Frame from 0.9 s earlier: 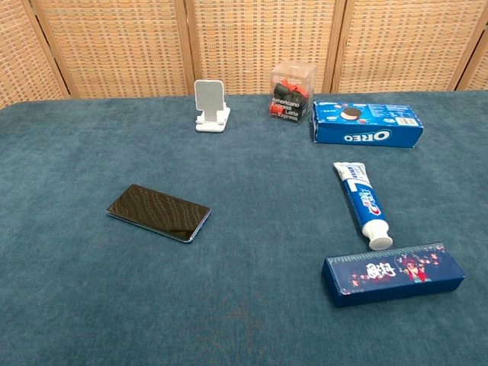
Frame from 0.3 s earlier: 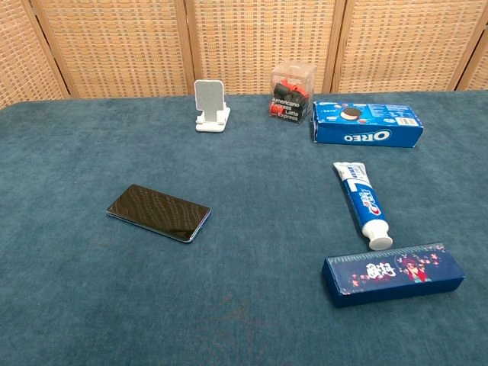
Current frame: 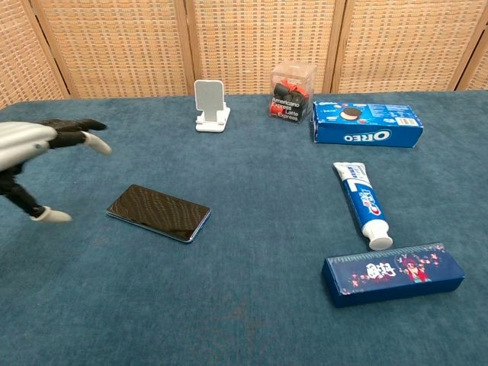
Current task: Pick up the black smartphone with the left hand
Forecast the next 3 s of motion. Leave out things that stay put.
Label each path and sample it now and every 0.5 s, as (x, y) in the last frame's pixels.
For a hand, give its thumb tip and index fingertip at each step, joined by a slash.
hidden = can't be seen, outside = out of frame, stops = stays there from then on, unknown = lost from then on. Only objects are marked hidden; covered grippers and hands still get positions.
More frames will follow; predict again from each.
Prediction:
black smartphone with light blue back: (159, 213) (159, 213) (159, 213) (159, 213) (161, 207) (166, 200) (189, 184)
left robot hand: (70, 218)/(110, 152) (118, 217)/(148, 178) (140, 231)/(167, 193) (145, 233)/(171, 196) (148, 220)/(174, 195) (152, 201)/(175, 196) (181, 169)/(210, 143)

